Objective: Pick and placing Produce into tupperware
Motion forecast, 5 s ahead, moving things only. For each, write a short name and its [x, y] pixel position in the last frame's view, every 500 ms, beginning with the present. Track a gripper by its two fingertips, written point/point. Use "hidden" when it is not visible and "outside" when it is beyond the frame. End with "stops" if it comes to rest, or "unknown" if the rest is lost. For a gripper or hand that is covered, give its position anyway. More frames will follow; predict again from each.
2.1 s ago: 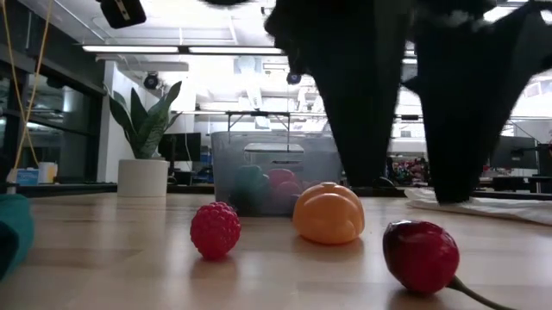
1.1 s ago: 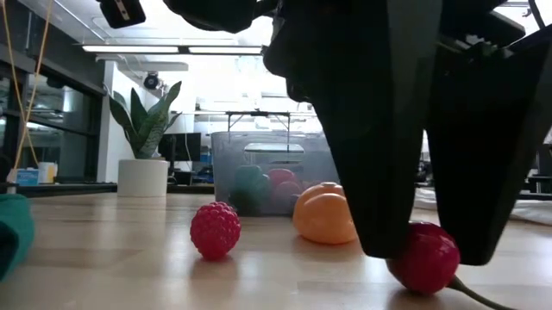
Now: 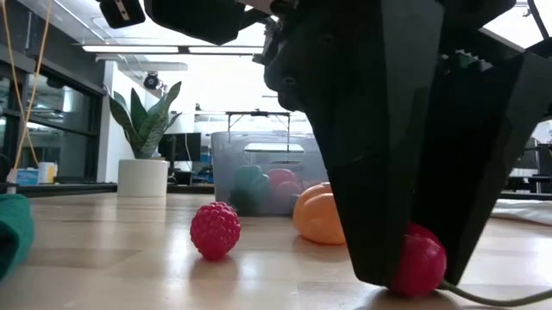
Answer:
dark red cherry with stem: [411, 259] [400, 196] [338, 53] [281, 94] [274, 121] [273, 133] [271, 146] [267, 158] hidden hidden hidden
robot's left gripper: outside outside outside outside outside [110, 5]/outside [110, 5]/outside [110, 5]/outside [110, 5]/outside [110, 5]/outside outside
robot's right gripper: [394, 278]/[443, 282] [373, 214]/[409, 221] [327, 64]/[348, 73] [276, 99]/[290, 103] [269, 123]/[277, 126] [268, 129]/[274, 131] [265, 150]/[270, 153] [261, 164]/[268, 167] [255, 162]/[268, 167] [272, 113]/[282, 121] [312, 60]/[320, 71]

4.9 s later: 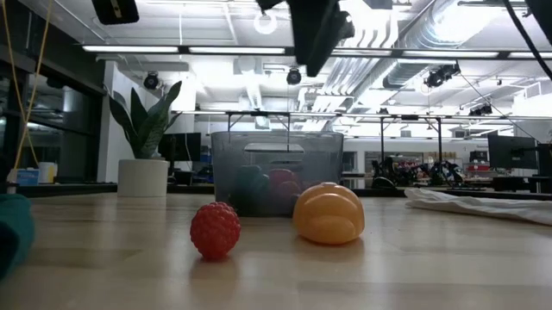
robot's left gripper: outside outside outside outside outside outside outside [246, 4]/outside [228, 44]/outside [180, 132]/[163, 101] [211, 145]/[199, 105]
robot's right gripper: [303, 66]/[312, 77] [333, 25]/[338, 40] [378, 3]/[369, 21] outside outside [467, 2]/[456, 32] [500, 31]/[476, 53] [509, 38]/[481, 57] [506, 45]/[480, 63] [489, 52]/[469, 67] [488, 52]/[469, 67]

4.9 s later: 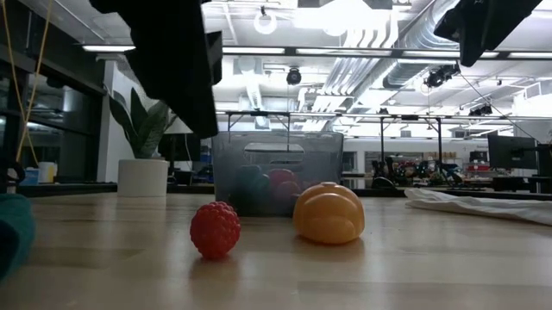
red raspberry: [215, 230] [215, 230] [215, 230] [215, 230] [213, 232] [210, 233] [219, 217] [228, 201] [278, 99] [303, 71] [282, 84]
robot's left gripper: [202, 143]/[188, 105] [201, 188]/[188, 167] [211, 199]/[203, 187] [214, 210]/[209, 202] [217, 221]/[214, 215] [206, 253]/[198, 256] [209, 252]/[204, 254] [222, 227]/[221, 221] [279, 97]/[286, 79] [296, 80]/[305, 72] [281, 93]/[287, 88]
robot's right gripper: [489, 52]/[469, 67] [489, 52]/[469, 67] [489, 52]/[469, 67] [488, 51]/[469, 67] [488, 51]/[468, 66] [487, 50]/[467, 66] [487, 50]/[467, 65] [486, 50]/[467, 65] [487, 44]/[467, 60] [483, 16]/[465, 35] [483, 13]/[466, 33]

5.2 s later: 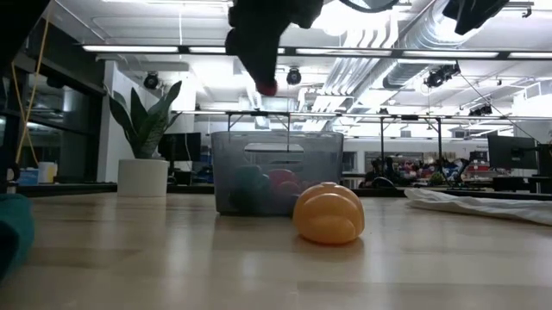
red raspberry: [267, 87] [235, 77] [204, 34] [204, 55] [217, 86] [237, 103] [252, 111] [255, 115] hidden hidden hidden
robot's left gripper: [266, 92]/[270, 88] [233, 82]/[234, 81] [204, 42]/[205, 39] [204, 44]/[206, 37] [220, 96]/[223, 88] [240, 108]/[243, 101] [257, 113]/[260, 105] [258, 119]/[262, 110] [260, 114]/[266, 98] [259, 32]/[260, 14] outside
robot's right gripper: [478, 15]/[461, 34] [465, 17]/[454, 35] [455, 8]/[446, 28] [445, 9]/[439, 29] [422, 14]/[421, 32] [413, 18]/[414, 35] [410, 20]/[411, 37] [409, 22]/[410, 38] [409, 19]/[410, 36] outside/[399, 22] outside/[426, 20]

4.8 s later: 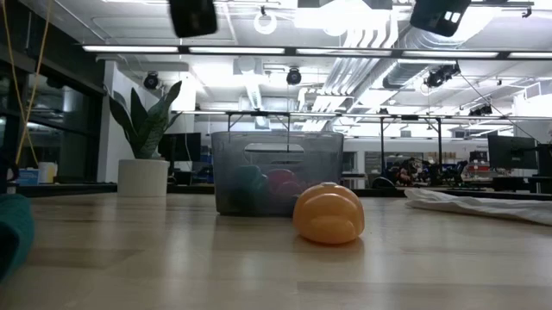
robot's left gripper: [205, 11]/outside outside outside outside outside outside outside outside outside stops
robot's right gripper: outside/[418, 15] outside/[407, 10] outside/[377, 22] outside outside [265, 7]/[287, 26] [258, 60]/[299, 79] [297, 95]/[341, 106] [286, 149]/[330, 159] [264, 141]/[307, 153] [245, 134]/[289, 148]

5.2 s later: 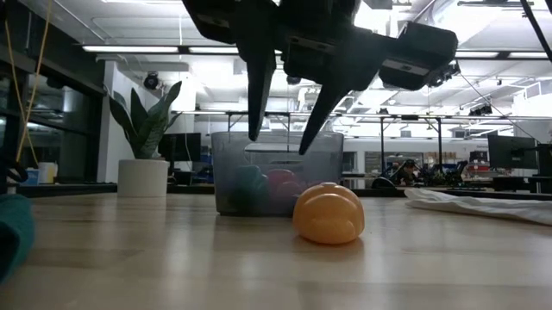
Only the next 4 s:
robot's right gripper: [259, 140]/[302, 153] [275, 143]/[330, 156] [295, 153]/[366, 163] [297, 183]/[366, 190] [293, 186]/[358, 192] [296, 193]/[364, 200] [291, 212]/[365, 220] [294, 216]/[368, 223] [297, 217]/[372, 223]

